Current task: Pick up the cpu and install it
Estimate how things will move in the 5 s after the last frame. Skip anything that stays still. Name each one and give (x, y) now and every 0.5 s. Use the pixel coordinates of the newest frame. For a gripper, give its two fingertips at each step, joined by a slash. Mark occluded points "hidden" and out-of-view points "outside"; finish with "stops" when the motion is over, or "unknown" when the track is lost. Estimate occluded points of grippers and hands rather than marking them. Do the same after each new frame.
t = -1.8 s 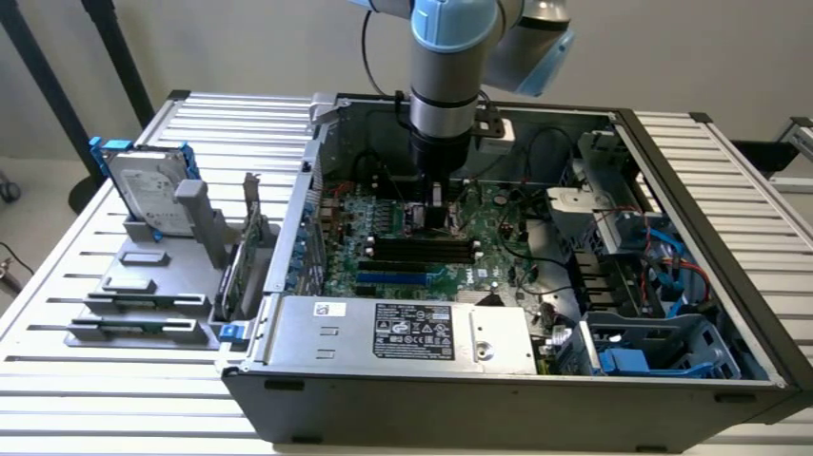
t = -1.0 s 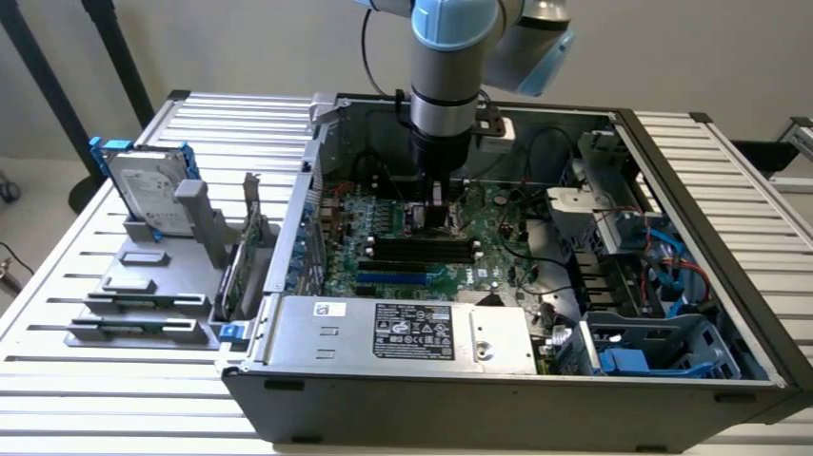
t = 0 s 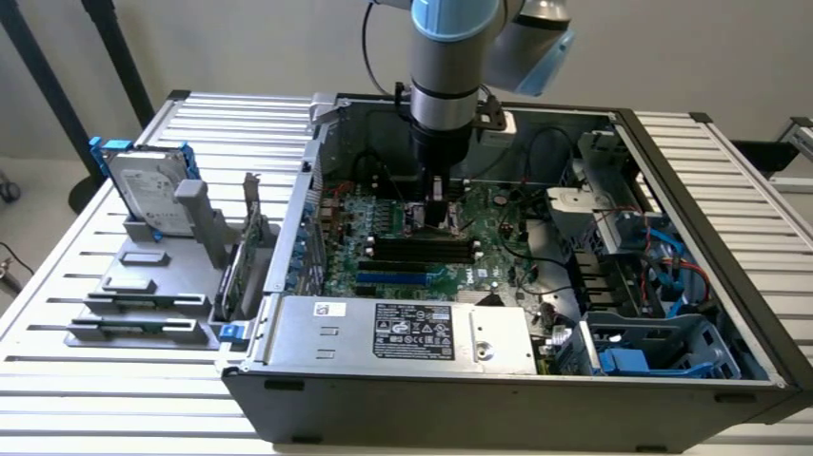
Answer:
gripper: (431, 225)/(431, 199) (428, 222)/(428, 195) (423, 218)/(422, 191) (414, 212)/(414, 193) (404, 206)/(404, 197) (401, 202)/(401, 201) (401, 202)/(401, 201) (401, 202)/(401, 201) (401, 202)/(401, 201) (406, 201)/(406, 200) (420, 198)/(420, 197)

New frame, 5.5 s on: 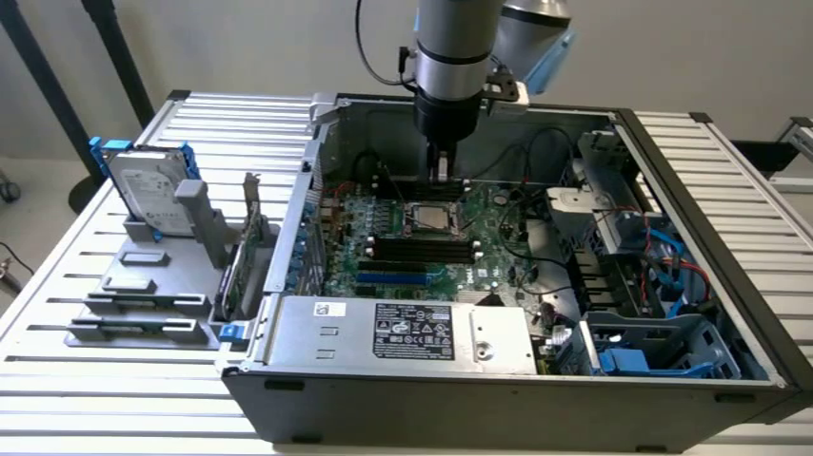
gripper: (437, 193)/(437, 192) (454, 189)/(454, 189) (472, 187)/(471, 187) (489, 186)/(489, 185) (504, 185)/(504, 185) (512, 185)/(512, 184) (511, 189)/(511, 188) (510, 194)/(510, 193) (506, 198)/(506, 197) (501, 198)/(501, 197) (493, 197)/(493, 196)

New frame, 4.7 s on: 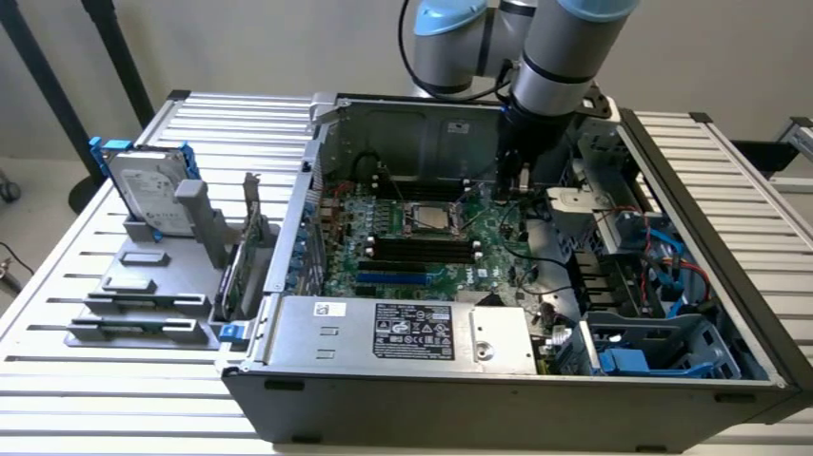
metal CPU socket load plate: (460, 205) (453, 208) (447, 210) (440, 213) (433, 216) stops
gripper: (499, 197)/(499, 197) (489, 196)/(489, 196) (479, 195)/(479, 195) (468, 193)/(468, 193) (454, 192)/(454, 192) (441, 191)/(441, 191) (427, 191)/(427, 191) (417, 194)/(417, 193) (413, 198)/(413, 197) (411, 203)/(411, 202) (409, 207)/(409, 207)

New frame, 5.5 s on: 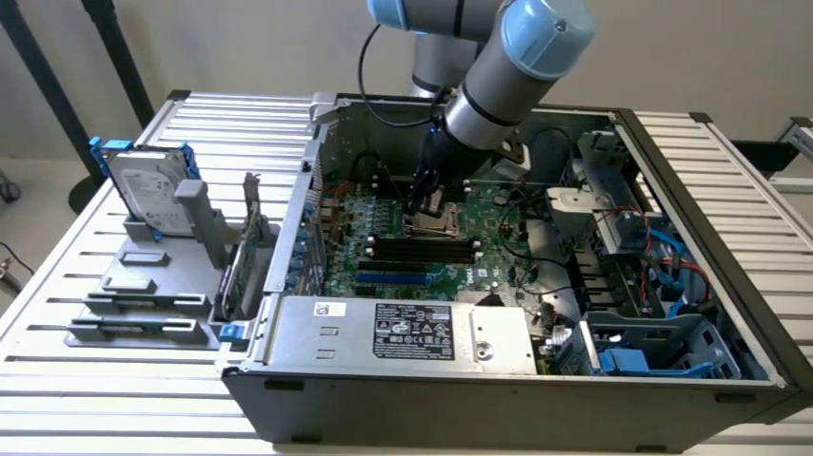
gripper: (408, 211)/(408, 211) (408, 215)/(408, 215) (407, 217)/(407, 217) (406, 213)/(406, 213) (401, 207)/(401, 207) (391, 204)/(391, 204) (383, 201)/(383, 200) stops

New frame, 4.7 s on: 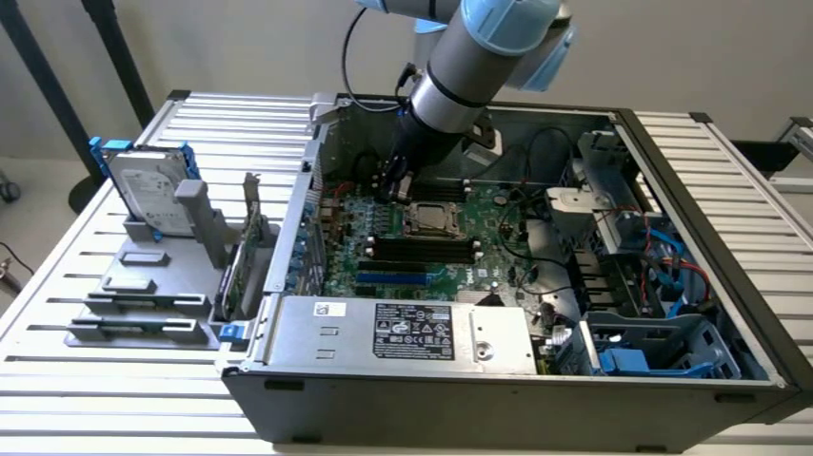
gripper: (381, 200)/(381, 200) (380, 200)/(380, 200) (370, 200)/(370, 200) (368, 199)/(369, 199) (370, 197)/(370, 197) (372, 195)/(372, 194) (374, 192)/(374, 192) (376, 188)/(376, 187) (379, 186)/(379, 185) (381, 183)/(381, 183) (380, 177)/(380, 176)

